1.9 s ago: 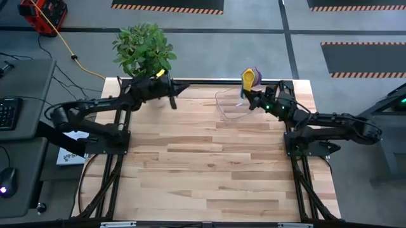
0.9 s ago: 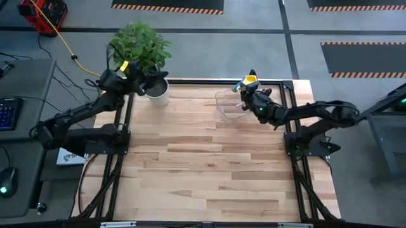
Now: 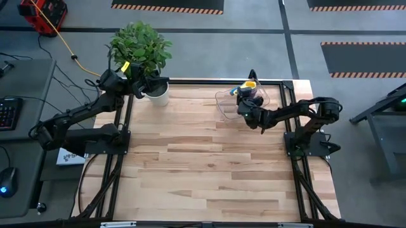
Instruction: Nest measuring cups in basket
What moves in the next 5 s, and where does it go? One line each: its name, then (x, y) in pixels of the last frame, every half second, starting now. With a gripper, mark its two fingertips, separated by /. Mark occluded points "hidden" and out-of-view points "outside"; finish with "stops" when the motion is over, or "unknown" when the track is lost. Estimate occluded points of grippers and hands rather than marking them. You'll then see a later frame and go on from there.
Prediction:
stack of colorful measuring cups: (247, 89) (243, 97) (242, 101) stops
robot's right gripper: (238, 88)/(238, 90) (235, 95)/(234, 96) (232, 96)/(231, 99) (232, 95)/(231, 99) (231, 96)/(231, 100) (231, 96)/(231, 100) (231, 95)/(230, 102) (231, 93)/(230, 103) (230, 93)/(230, 104) stops

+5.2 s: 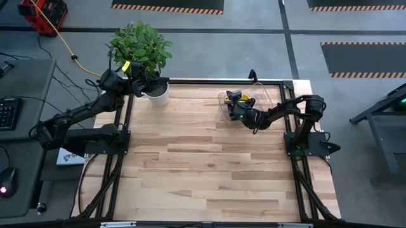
robot's left gripper: (169, 79)/(169, 79) (169, 79)/(169, 79) (169, 79)/(169, 79) (169, 79)/(169, 79) (169, 79)/(169, 79) (169, 79)/(169, 79) (169, 79)/(169, 79) (170, 79)/(170, 79) (171, 82)/(171, 82) (176, 103)/(176, 103) (164, 118)/(164, 118)
robot's right gripper: (227, 92)/(227, 103) (226, 93)/(227, 104) (223, 96)/(225, 107) (222, 94)/(223, 105) (219, 95)/(222, 106) (224, 95)/(229, 106) (222, 96)/(228, 107) (225, 96)/(232, 106) (234, 105)/(243, 107) (232, 115)/(237, 112) (229, 109)/(229, 109)

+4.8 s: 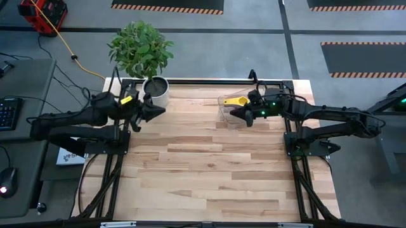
robot's left gripper: (166, 109)/(166, 109) (160, 128)/(160, 128) (154, 131)/(154, 131) (158, 134)/(158, 134) stops
robot's right gripper: (231, 113)/(231, 113) (228, 110)/(228, 110) (228, 118)/(228, 118) (231, 121)/(231, 121) (244, 121)/(244, 121) (257, 123)/(257, 123) (253, 130)/(253, 130) (252, 134)/(252, 134) stops

